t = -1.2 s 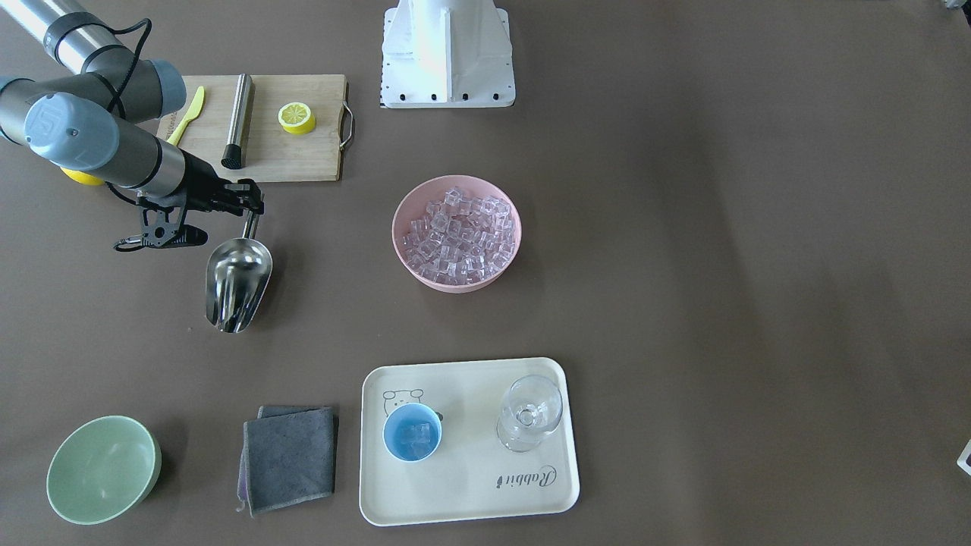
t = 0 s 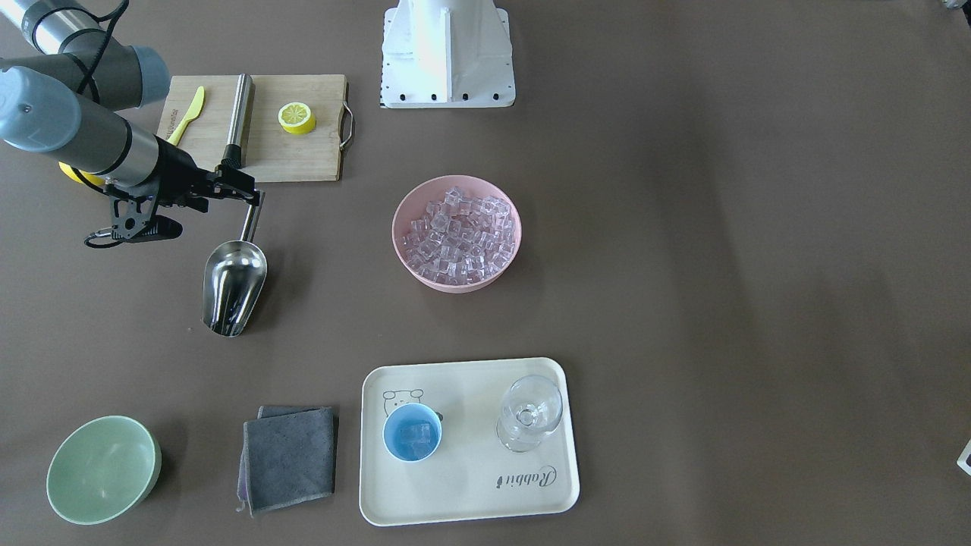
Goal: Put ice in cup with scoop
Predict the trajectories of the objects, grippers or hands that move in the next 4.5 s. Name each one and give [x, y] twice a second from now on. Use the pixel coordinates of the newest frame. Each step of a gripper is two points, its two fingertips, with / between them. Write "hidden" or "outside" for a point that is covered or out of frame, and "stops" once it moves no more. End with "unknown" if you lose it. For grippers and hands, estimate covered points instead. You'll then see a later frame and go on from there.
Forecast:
robot's right gripper: [259, 202]/[212, 208] [159, 218]/[109, 228] outside outside outside outside outside outside stops

